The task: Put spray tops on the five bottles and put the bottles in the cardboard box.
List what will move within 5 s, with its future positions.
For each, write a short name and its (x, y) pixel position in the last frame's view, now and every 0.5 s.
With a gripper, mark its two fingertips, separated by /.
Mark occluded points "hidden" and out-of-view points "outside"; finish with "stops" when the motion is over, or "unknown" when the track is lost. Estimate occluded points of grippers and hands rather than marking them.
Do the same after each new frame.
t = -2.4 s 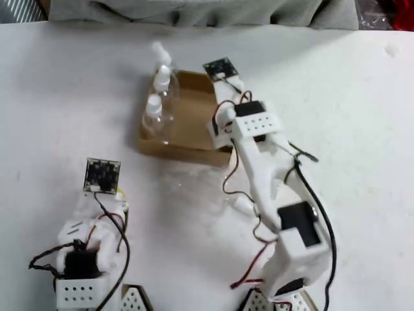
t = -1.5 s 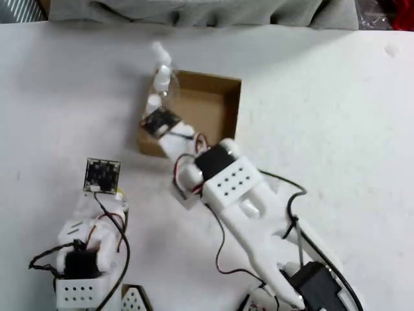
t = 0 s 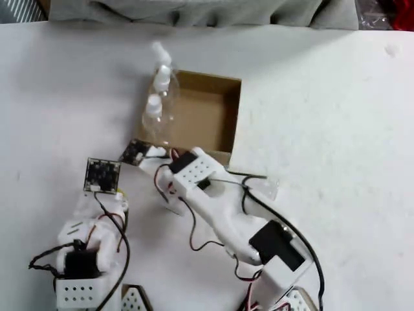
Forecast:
clear plastic bottle: (190, 181) (188, 181) (279, 165) (335, 200) (345, 216) (340, 218) (340, 218) (344, 217) (347, 217) stops
left gripper: (111, 189)/(118, 189) (111, 189)/(118, 189) (111, 189)/(118, 189) (114, 186)/(121, 188) (116, 183)/(124, 188) (115, 175)/(124, 181) (179, 210)/(180, 221) (202, 214)/(199, 233) (222, 214)/(216, 238) (237, 208)/(231, 233) (246, 204)/(240, 229)
right gripper: (179, 201)/(197, 172) (176, 201)/(195, 172) (266, 178)/(294, 159) (318, 201)/(350, 198) (327, 215)/(359, 219) (323, 217)/(354, 220) (323, 217)/(354, 220) (327, 216)/(357, 221) (329, 215)/(360, 222) stops

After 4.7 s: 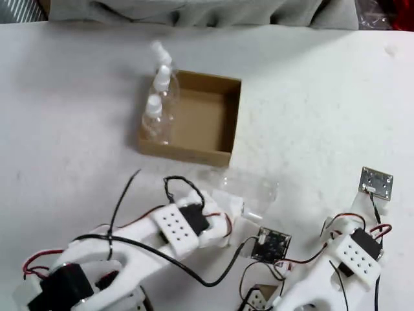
clear plastic bottle: (350, 217) (350, 217) (350, 217) (349, 217) (357, 205) (367, 189) (362, 151) (299, 148) (228, 153) (194, 168) (189, 176)
white spray top with tube: (237, 212) (237, 212) (237, 212) (237, 212) (226, 193) (212, 169) (192, 150) (138, 130) (80, 109) (44, 76) (73, 66)
left gripper: (243, 206)/(237, 231) (248, 203)/(243, 227) (246, 206)/(243, 224) (245, 209)/(243, 222) (229, 190)/(233, 201) (211, 167)/(220, 176) (188, 147)/(201, 153) (132, 127)/(145, 127) (72, 106)/(84, 100) (30, 74)/(44, 61) (55, 60)/(76, 50)
right gripper: (332, 214)/(362, 224) (332, 214)/(362, 224) (332, 214)/(361, 224) (331, 214)/(361, 224) (342, 196)/(372, 207) (356, 173)/(386, 185) (350, 135)/(381, 148) (282, 136)/(315, 138) (206, 145)/(241, 134) (169, 160)/(200, 143) (163, 167)/(192, 147)

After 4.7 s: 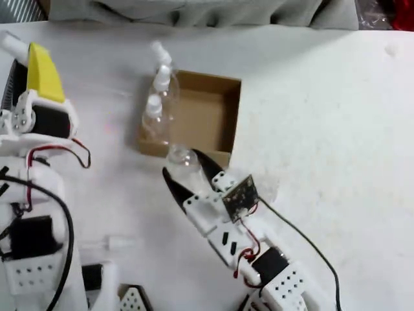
clear plastic bottle: (190, 177) (189, 175) (189, 175) (189, 175) (189, 175) (189, 175) (189, 175) (189, 175) (189, 175) (193, 174) (209, 160)
white spray top with tube: (36, 60) (98, 70) (106, 71) (112, 73) (118, 77) (138, 89) (163, 111) (177, 134) (176, 147) (182, 145) (204, 128)
left gripper: (18, 58)/(33, 43) (79, 62)/(104, 55) (88, 62)/(112, 57) (96, 63)/(119, 58) (102, 67)/(125, 61) (124, 80)/(146, 76) (151, 101)/(173, 100) (166, 124)/(187, 126) (165, 137)/(194, 145) (157, 143)/(200, 156) (157, 156)/(192, 166)
right gripper: (164, 167)/(193, 149) (162, 167)/(191, 146) (162, 167)/(191, 146) (162, 167)/(191, 146) (162, 167)/(191, 146) (162, 167)/(191, 146) (162, 167)/(191, 146) (162, 167)/(190, 147) (162, 167)/(190, 147) (167, 164)/(195, 146) (185, 148)/(217, 133)

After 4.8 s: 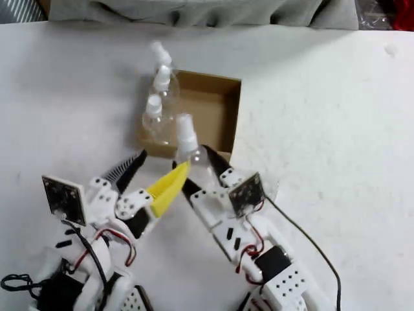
clear plastic bottle: (199, 172) (226, 142) (221, 122) (195, 136) (192, 147) (207, 122) (224, 89) (223, 80) (224, 84) stops
white spray top with tube: (190, 141) (225, 109) (226, 87) (194, 103) (209, 132) (224, 109) (237, 72) (232, 62) stops
left gripper: (145, 150)/(190, 162) (176, 166)/(195, 171) (200, 175)/(204, 178) (200, 172)/(207, 175) (202, 169)/(210, 171) (166, 167)/(173, 168) (119, 166)/(125, 165) stops
right gripper: (174, 161)/(203, 145) (202, 127)/(237, 116) (199, 108)/(238, 99) (171, 127)/(208, 115) (174, 140)/(212, 127) (191, 114)/(226, 106) (211, 79)/(242, 76) (206, 74)/(236, 73) (209, 77)/(237, 76) stops

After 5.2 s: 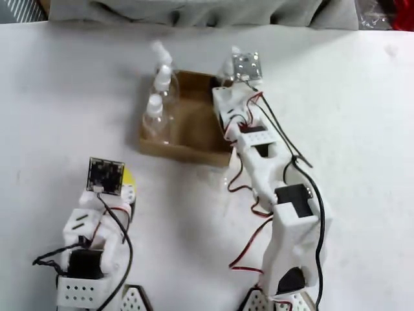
right gripper: (212, 78)/(239, 76) (212, 77)/(241, 77) (213, 77)/(243, 77) (212, 77)/(249, 76) (209, 81)/(252, 74) (206, 84)/(252, 74) (210, 82)/(260, 70) (219, 93)/(275, 81) (237, 159)/(282, 131) (242, 192)/(275, 155) (237, 203)/(259, 161)

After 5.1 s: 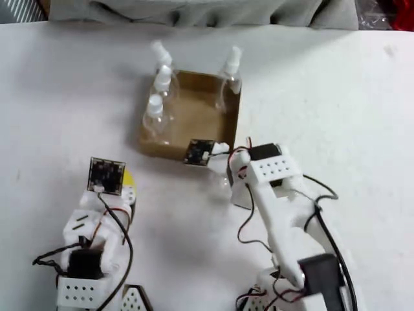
clear plastic bottle: (246, 188) (246, 188) (304, 182) (383, 202) (384, 203) (389, 190) (385, 183) (377, 185) (372, 186) (368, 182) (362, 177)
right gripper: (236, 205)/(256, 162) (237, 203)/(250, 173) (295, 195)/(313, 169) (369, 211)/(395, 194) (370, 213)/(395, 194) (374, 200)/(400, 184) (369, 194)/(396, 177) (363, 196)/(389, 177) (359, 197)/(384, 177) (354, 194)/(379, 174) (347, 190)/(373, 170)

